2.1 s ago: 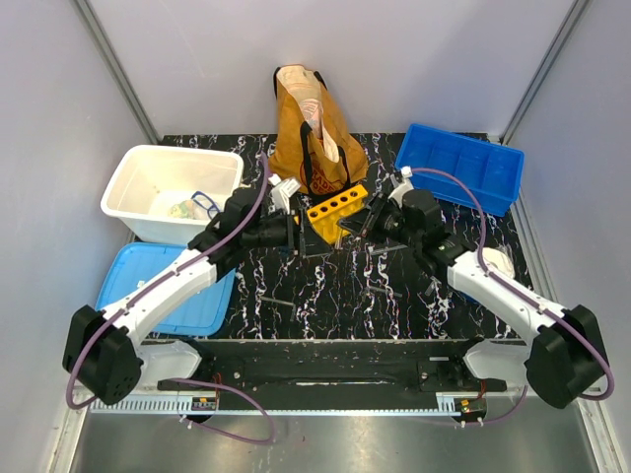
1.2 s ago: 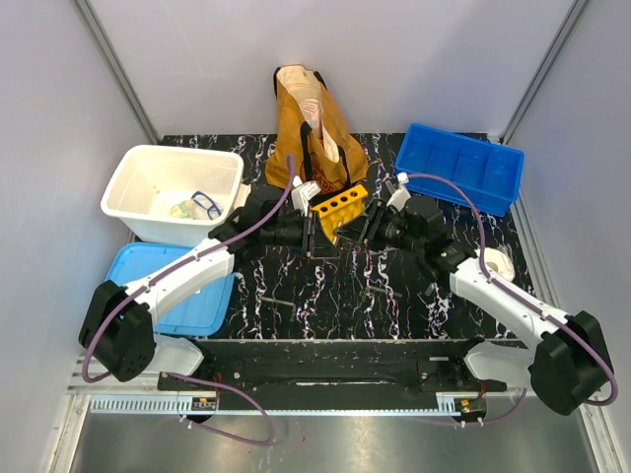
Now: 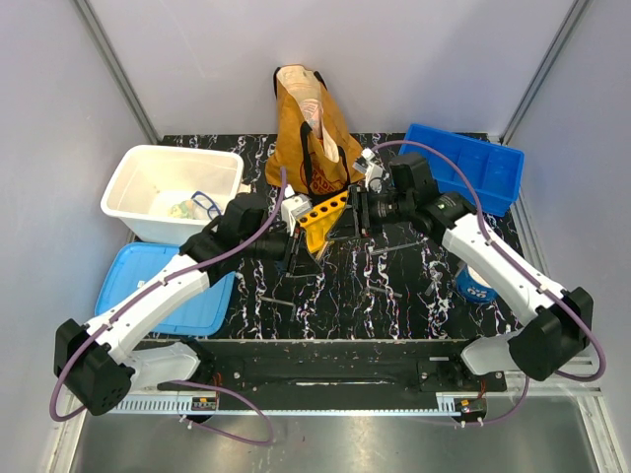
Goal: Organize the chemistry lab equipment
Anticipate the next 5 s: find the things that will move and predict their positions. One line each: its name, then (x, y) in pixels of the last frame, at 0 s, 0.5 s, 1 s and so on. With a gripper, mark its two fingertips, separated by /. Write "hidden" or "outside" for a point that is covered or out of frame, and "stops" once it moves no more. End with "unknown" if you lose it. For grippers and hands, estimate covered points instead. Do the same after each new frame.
clear glass test tube: (323, 249) (323, 249) (323, 249) (349, 217) (362, 190) (360, 188) (357, 195) (358, 201) stops
robot's left gripper: (321, 268)/(323, 270) (322, 268)/(323, 271) (320, 267)/(323, 271) (294, 253)/(316, 272) (260, 253)/(289, 269) (257, 251)/(287, 267) (257, 251)/(287, 267) (255, 250)/(285, 266) (248, 247)/(280, 260) (243, 245)/(276, 258) (242, 246)/(274, 259)
robot's right gripper: (327, 236)/(335, 237) (325, 236)/(330, 237) (326, 237)/(328, 237) (350, 206)/(354, 206) (365, 190)/(370, 189) (357, 194)/(362, 193) (356, 198)/(361, 197) (350, 209)/(363, 206) (364, 206)/(385, 204) (377, 217)/(400, 216) (380, 228)/(405, 227)

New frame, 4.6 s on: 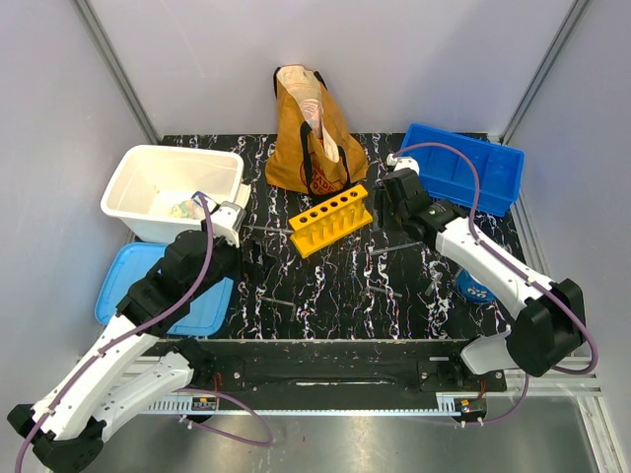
robot's left gripper: (243, 245)/(275, 258) (242, 246)/(274, 259) (245, 248)/(277, 261) (249, 250)/(280, 265) (251, 251)/(280, 266) (249, 252)/(277, 266) (258, 258)/(284, 270) (296, 259)/(315, 270) (327, 253)/(340, 261) (299, 246)/(316, 258) (287, 255)/(306, 268)
robot's right gripper: (377, 219)/(401, 218) (384, 229)/(409, 229) (410, 250)/(429, 254) (424, 279)/(439, 285) (426, 281)/(437, 285) (426, 280)/(431, 282) (423, 264)/(428, 267) (405, 255)/(409, 256) (366, 246)/(371, 247) (404, 259)/(415, 262) (429, 271)/(439, 276)

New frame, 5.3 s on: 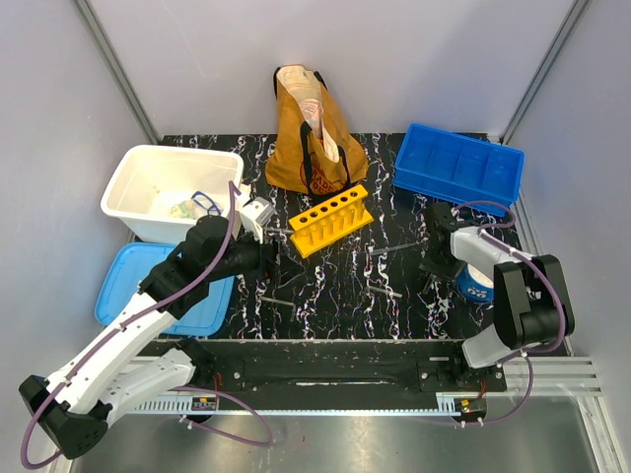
clear glass test tube: (428, 283) (402, 267) (373, 252) (345, 247) (337, 243) (329, 247) (326, 252) (326, 252) (326, 249) (341, 217) (348, 196)
robot's left gripper: (286, 255)/(305, 267) (289, 258)/(307, 270) (318, 264)/(332, 269) (341, 253)/(349, 255) (343, 257)/(345, 258) (329, 263)/(331, 265) (327, 271)/(329, 273) (326, 270)/(328, 272) (323, 265)/(330, 272) (289, 244)/(315, 262) (243, 230)/(278, 242)
robot's right gripper: (428, 275)/(436, 279) (425, 273)/(428, 275) (374, 238)/(376, 239) (341, 232)/(344, 233) (338, 235)/(342, 236) (337, 230)/(349, 230) (328, 238)/(340, 239) (327, 243)/(334, 244) (326, 244)/(328, 244) (347, 216)/(350, 216) (351, 198)/(354, 197)

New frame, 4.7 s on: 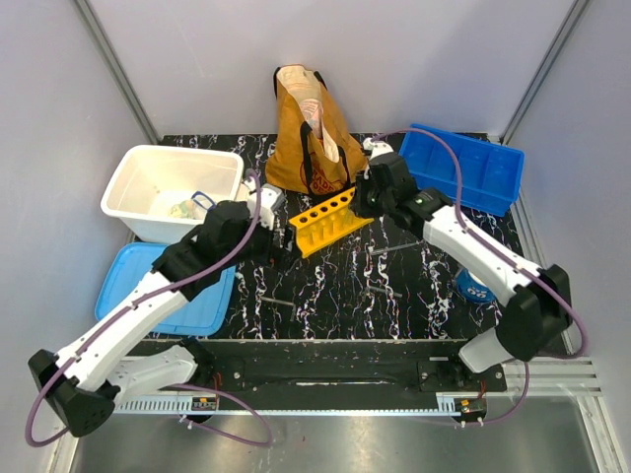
clear glass test tube: (349, 203) (348, 193) (347, 187) (346, 191) (347, 196) (348, 203) stops
robot's left gripper: (270, 236)/(301, 252) (238, 229)/(274, 239) (237, 229)/(273, 239) (236, 229)/(272, 239) (236, 229)/(272, 239) (235, 229)/(272, 239) (234, 228)/(270, 238) (230, 228)/(267, 237) (227, 227)/(265, 236) stops
robot's right gripper: (352, 205)/(355, 205) (349, 197)/(352, 197) (348, 200)/(351, 200) (347, 200)/(350, 199) (347, 203)/(351, 203) (343, 209)/(348, 208) (344, 212)/(356, 210) (372, 270)/(386, 269) (376, 285)/(391, 284) (369, 291)/(385, 287) (372, 292)/(385, 289)

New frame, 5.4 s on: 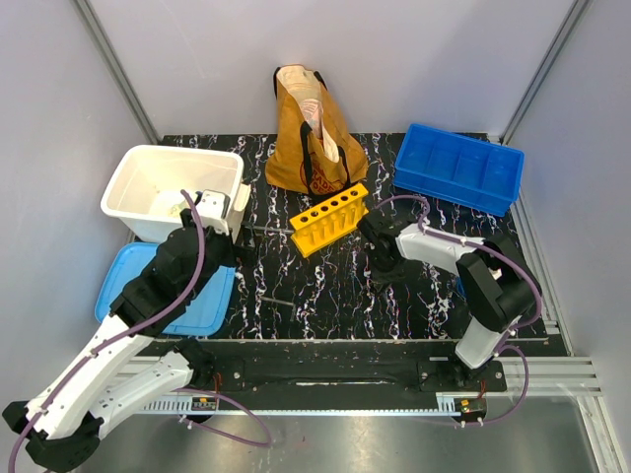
clear glass test tube: (381, 295) (382, 293) (386, 278) (409, 222) (442, 167) (443, 165) (443, 164) (442, 163) hidden hidden hidden
robot's left gripper: (223, 227)/(260, 235) (222, 227)/(260, 235) (221, 228)/(259, 236) (221, 228)/(259, 236) (222, 228)/(259, 236) (225, 228)/(262, 236) (225, 228)/(262, 236) (219, 227)/(258, 234) (206, 228)/(245, 233) (190, 229)/(229, 232) (187, 228)/(226, 231)
robot's right gripper: (379, 290)/(384, 289) (382, 289)/(383, 289) (386, 277)/(386, 277) (418, 201)/(419, 202) (454, 153)/(455, 153) (449, 157)/(449, 157) (441, 160)/(447, 163) (433, 144)/(440, 147) (341, 235)/(350, 234) (287, 287)/(295, 282) (277, 299)/(286, 292)

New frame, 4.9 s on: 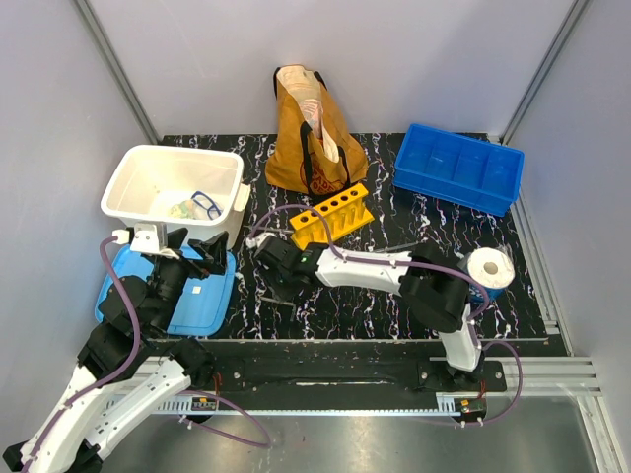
clear glass test tube: (277, 301) (282, 303) (293, 307) (313, 314) (334, 317) (355, 294) (402, 220) (433, 170) (440, 161) (444, 163) (445, 166)
robot's left gripper: (187, 228)/(226, 231) (186, 228)/(225, 231) (186, 229)/(225, 231) (201, 224)/(241, 227) (206, 228)/(246, 234) (214, 230)/(252, 238) (206, 231)/(245, 238) (203, 232)/(242, 237) stops
robot's right gripper: (277, 297)/(286, 291) (279, 304)/(287, 297) (287, 302)/(290, 299) (310, 302)/(311, 302) (332, 306)/(333, 305) (350, 290)/(351, 290) (408, 212)/(409, 213) (452, 138)/(453, 139) (446, 151)/(447, 151) (445, 160)/(445, 160) (441, 164)/(447, 165)

